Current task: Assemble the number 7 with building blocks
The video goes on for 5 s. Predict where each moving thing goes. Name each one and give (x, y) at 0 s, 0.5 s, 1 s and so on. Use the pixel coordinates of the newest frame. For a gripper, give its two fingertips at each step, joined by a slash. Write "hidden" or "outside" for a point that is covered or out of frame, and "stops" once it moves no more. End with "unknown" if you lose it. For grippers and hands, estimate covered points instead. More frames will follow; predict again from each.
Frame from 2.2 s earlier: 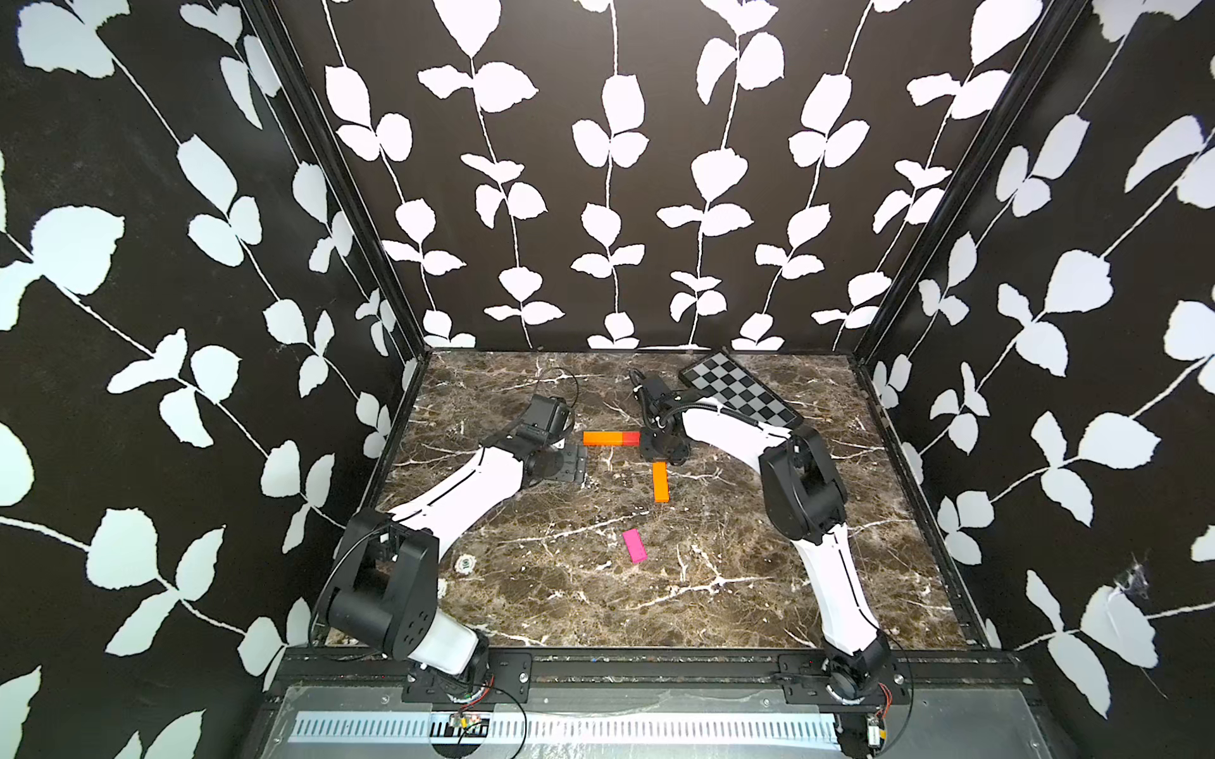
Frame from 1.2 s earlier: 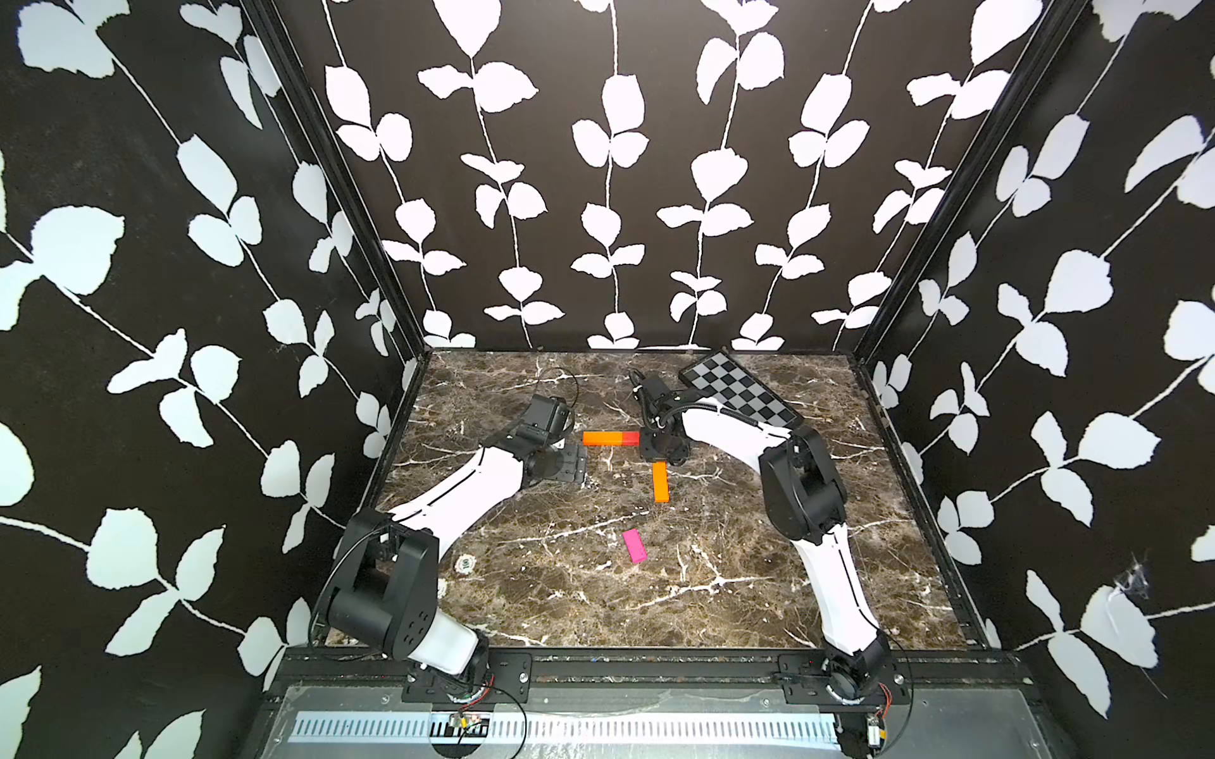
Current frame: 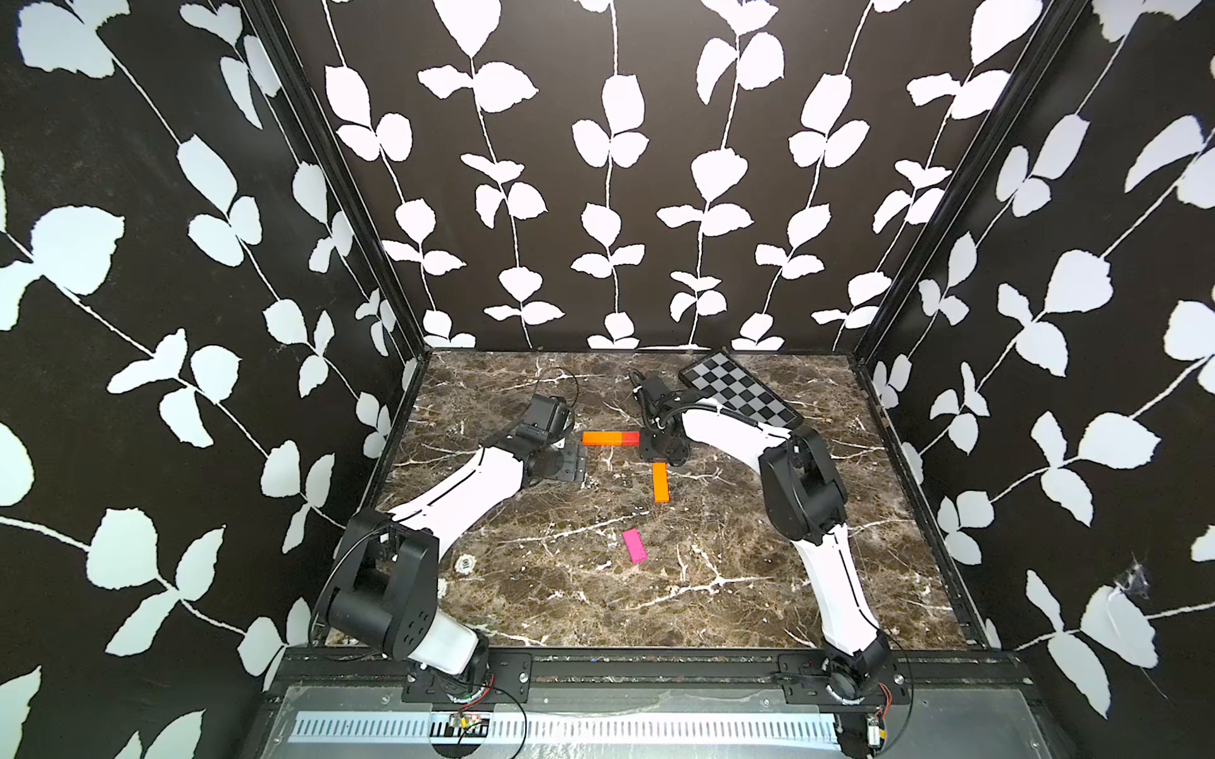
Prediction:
pink block: (634, 546) (634, 546) (634, 546) (634, 546) hidden hidden hidden hidden hidden (666, 539) (664, 530)
left gripper: (581, 478)/(583, 452) (582, 479)/(585, 452) (583, 480)/(586, 453) (580, 489)/(584, 463) (566, 485)/(568, 460) (550, 476)/(549, 453) (561, 479)/(559, 456) (578, 484)/(578, 462) (591, 484)/(591, 465) (601, 481)/(601, 465) (607, 480)/(607, 465)
right gripper: (645, 455)/(670, 457) (643, 459)/(674, 462) (640, 462)/(677, 466) (655, 480)/(663, 458) (643, 516)/(655, 494) (623, 556)/(650, 543) (627, 558)/(656, 549) (638, 551)/(665, 544) (644, 546)/(671, 541) (649, 542)/(676, 538) (649, 534)/(678, 530)

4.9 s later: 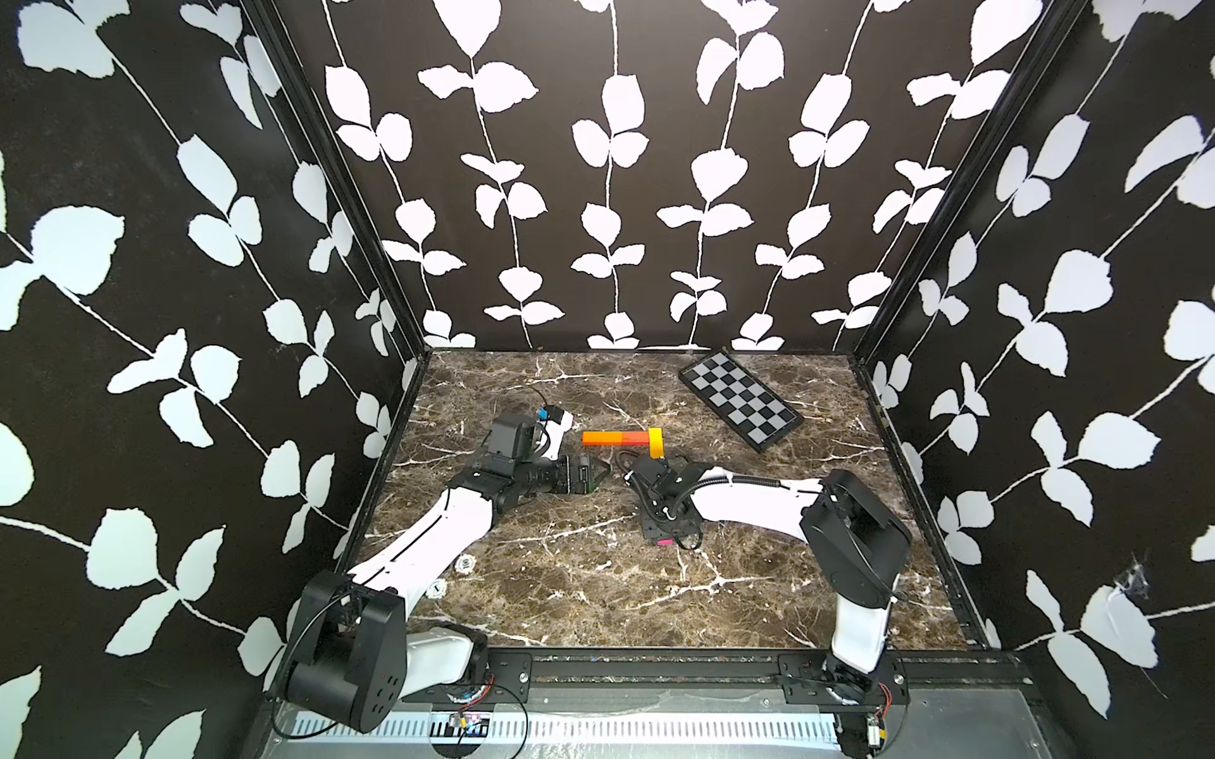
left gripper: (607, 480)/(607, 465) (607, 480)/(607, 465) (607, 480)/(607, 465) (607, 480)/(607, 465) (607, 480)/(607, 465) (607, 480)/(607, 465) (607, 480)/(607, 465) (597, 477)/(595, 461) (571, 468)/(564, 453) (544, 459)/(533, 444) (529, 461)/(517, 449)
right gripper: (649, 535)/(678, 531) (649, 529)/(678, 526) (649, 524)/(678, 522) (649, 521)/(678, 519) (649, 520)/(678, 518) (649, 520)/(678, 518) (645, 519)/(682, 518) (658, 512)/(704, 510) (710, 497)/(740, 491) (762, 482)/(777, 472) (785, 476)/(794, 465)

